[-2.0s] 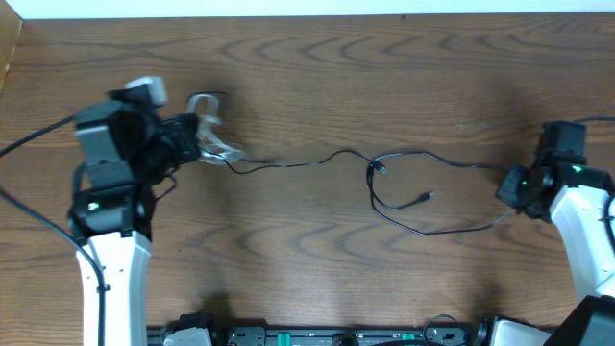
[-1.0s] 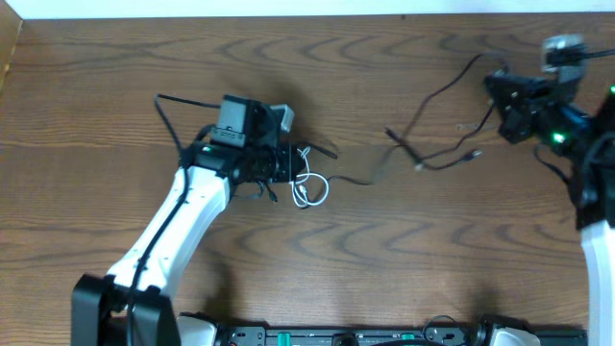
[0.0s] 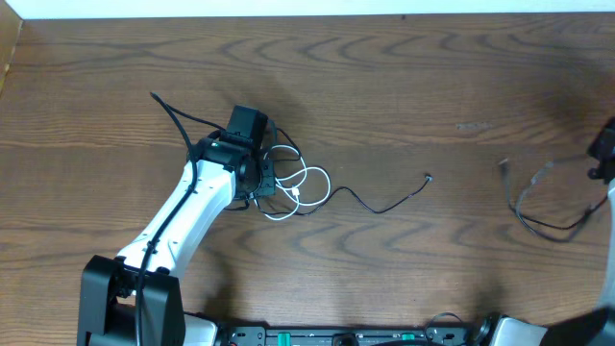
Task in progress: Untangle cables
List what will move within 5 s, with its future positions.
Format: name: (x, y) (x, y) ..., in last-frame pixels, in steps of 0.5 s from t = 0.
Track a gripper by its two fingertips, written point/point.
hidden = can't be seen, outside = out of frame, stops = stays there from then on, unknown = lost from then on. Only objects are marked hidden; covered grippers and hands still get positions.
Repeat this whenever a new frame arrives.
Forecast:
white cable: (293, 184) (293, 184) (297, 181) (309, 175) (314, 160) (322, 166) (329, 171) (332, 173) (357, 178) (375, 174) (390, 173)
thick black cable: (553, 202) (567, 202) (574, 168) (578, 178) stops
thin black cable: (329, 189) (329, 189) (332, 188) (350, 185) (354, 177) (357, 180) (359, 183) (359, 183) (354, 181) (329, 177) (327, 176)
robot's left gripper: (255, 186)/(257, 186) (256, 186)/(257, 186) (266, 179)/(267, 179) (293, 161)/(295, 161) (309, 144)/(310, 145) (319, 148)/(320, 148) (323, 149)/(324, 149) (323, 149)/(324, 149) (313, 149)/(314, 149) (271, 153)/(273, 153) (265, 158)/(267, 157)
robot's right gripper: outside outside outside (583, 147)/(613, 188) (453, 158)/(482, 175) (365, 185)/(387, 176) (348, 192)/(366, 197) (350, 200)/(356, 204) (424, 209)/(424, 209) (479, 188)/(479, 188) (504, 150)/(504, 150)

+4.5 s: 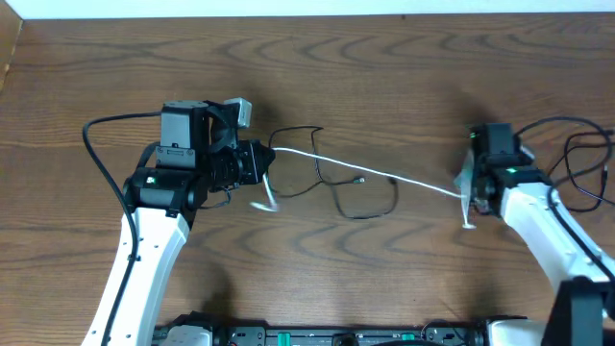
white cable: (375, 174) (390, 173) (412, 178) (437, 182) (480, 136) (521, 153) (494, 180) (488, 195) stops
thin black cable: (329, 177) (327, 176) (327, 177) (325, 178) (328, 179) (381, 179) (399, 177) stops
robot's left gripper: (271, 153)/(273, 153) (265, 158)/(267, 157) (257, 159)/(274, 158) (257, 161)/(274, 160) (256, 165)/(274, 164) stops
robot's right gripper: (479, 188)/(479, 188) (504, 150)/(504, 150) (517, 154)/(517, 154) (536, 158)/(536, 158) outside outside (572, 138)/(572, 138) (536, 143)/(552, 151) (486, 179)/(504, 186) (457, 209)/(476, 216) (440, 199)/(461, 208)

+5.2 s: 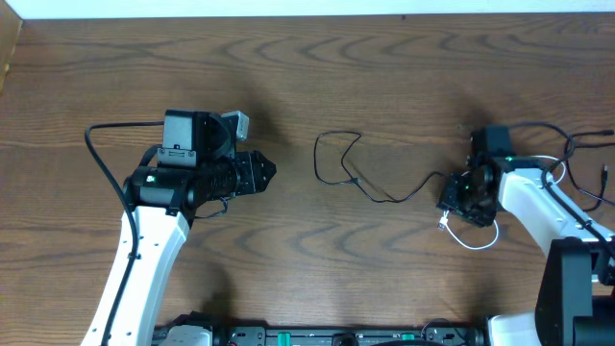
white cable: (494, 196) (496, 196) (505, 188) (519, 176) (523, 172) (523, 172) (523, 172) (525, 174) (527, 176) (543, 169) (560, 161)
robot's right gripper: (440, 205)/(460, 215) (447, 210)/(447, 210) (490, 162)/(490, 162) outside (592, 159)/(604, 171) (515, 170)/(535, 183) (484, 168)/(502, 177) (479, 169)/(490, 175) (483, 173)/(483, 173) (564, 109)/(564, 109) outside

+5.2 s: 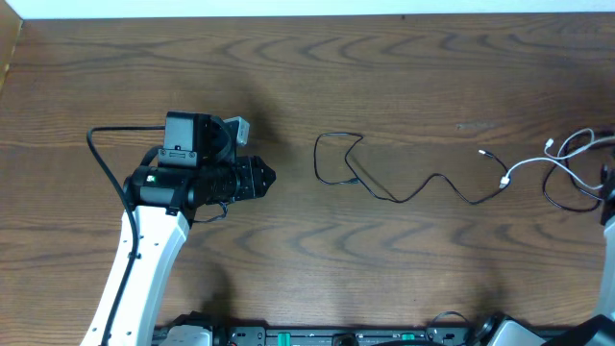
white cable: (567, 158) (563, 190) (563, 190) (561, 189) (563, 188) (564, 186) (566, 184) stops
thin black cable: (400, 177) (400, 177) (400, 177) (400, 177) (400, 177) (400, 177) (400, 177) (400, 177) (400, 170) (458, 153) (551, 157)
robot's right gripper: outside outside (535, 161)/(550, 182) (531, 173)/(538, 182) (552, 159)/(552, 159) outside (529, 123)/(548, 139) (374, 175)/(401, 151) (372, 172)/(372, 172) (464, 79)/(464, 79) outside

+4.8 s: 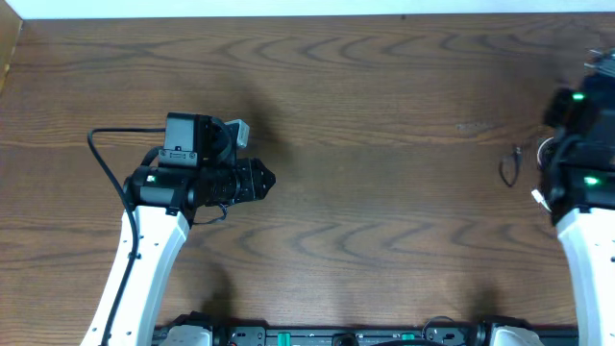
thin black cable: (543, 154) (563, 161) stops
robot's left gripper: (256, 180)/(273, 178) (256, 180)/(273, 178) (255, 180)/(274, 178) (255, 174)/(275, 171) (242, 177)/(276, 176) (220, 215)/(266, 211) (196, 206)/(248, 206) (184, 209)/(238, 209) stops
robot's right gripper: (601, 87)/(601, 87) outside (607, 110)/outside (525, 117)/(549, 131) (424, 160)/(467, 162) (430, 197)/(475, 200) (449, 196)/(500, 194) (452, 198)/(504, 196) (452, 198)/(504, 196) (461, 198)/(516, 195) (465, 186)/(521, 182)

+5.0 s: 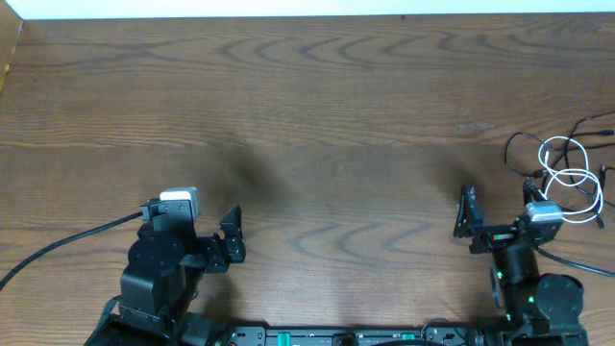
robot's left gripper: (184, 209)/(238, 209) (184, 209)/(238, 208) (184, 209)/(238, 209) (184, 209)/(238, 208) (184, 209)/(238, 208) (184, 209)/(238, 209) (173, 223)/(224, 214) (178, 205)/(226, 200) (175, 186)/(225, 186) (190, 193)/(240, 198) (188, 193)/(238, 199)
robot's right gripper: (465, 186)/(521, 182) (467, 184)/(521, 183) (463, 191)/(515, 194) stops

